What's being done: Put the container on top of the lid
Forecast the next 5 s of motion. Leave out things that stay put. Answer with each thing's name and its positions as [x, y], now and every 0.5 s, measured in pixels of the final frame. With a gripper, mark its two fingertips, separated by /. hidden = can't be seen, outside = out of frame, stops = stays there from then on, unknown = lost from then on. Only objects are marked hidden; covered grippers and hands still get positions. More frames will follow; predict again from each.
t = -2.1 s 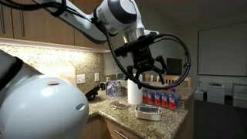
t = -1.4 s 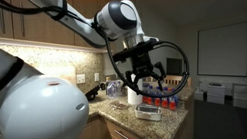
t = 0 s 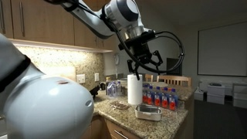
gripper: [159, 75]/[140, 80] [148, 68]/[134, 72] [147, 67]/[134, 70] [146, 72]/[134, 75] [144, 80]/[132, 80] [143, 90]/[132, 90] [142, 91]/[130, 91] [143, 96]/[132, 96] [146, 104]/[135, 104] [143, 110]/[133, 110] [144, 112]/[133, 112]

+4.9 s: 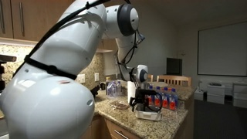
white metal-lined container: [148, 112] [149, 111] [149, 110] [149, 109] [149, 109] [148, 110] [145, 108] [141, 105] [137, 103] [131, 103] [128, 103]
gripper: [144, 112]/[133, 112] [143, 114]/[134, 114] [141, 114]/[137, 114] [140, 112]/[138, 112] [139, 112]/[138, 112] [137, 113]/[136, 113] [135, 111]/[134, 111] [131, 107]/[131, 107] [126, 105]/[126, 105] [121, 103]/[120, 102] [119, 101]/[118, 101]

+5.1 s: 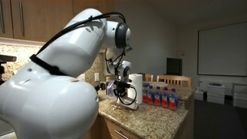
white metal-lined container: [128, 103] [127, 102] [127, 102] [126, 102] [124, 101] [122, 99] [120, 97] [121, 98] [120, 98] [118, 98] [118, 99]
gripper: [118, 101]/[118, 101] [118, 99]/[117, 99] [118, 100]/[117, 100] [117, 100]/[117, 99] [116, 99]/[115, 99] [115, 96]/[114, 96] [112, 96]/[112, 96] stops

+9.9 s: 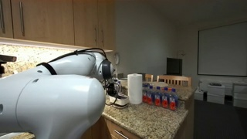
gripper: [113, 99]/[113, 99] [113, 99]/[113, 99] [113, 99]/[113, 99] [113, 99]/[112, 99] [114, 99]/[113, 99] [115, 100]/[114, 100] [114, 100]/[114, 100] [114, 101]/[113, 101] [115, 102]/[111, 101] [114, 98]/[109, 97] [114, 91]/[107, 91]

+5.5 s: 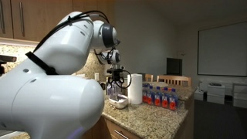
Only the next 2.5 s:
gripper: [121, 88]/[112, 88] [127, 92]/[117, 91] [130, 96]/[120, 94] [126, 104]/[117, 100] [123, 101]/[112, 98] [123, 101]/[111, 99]

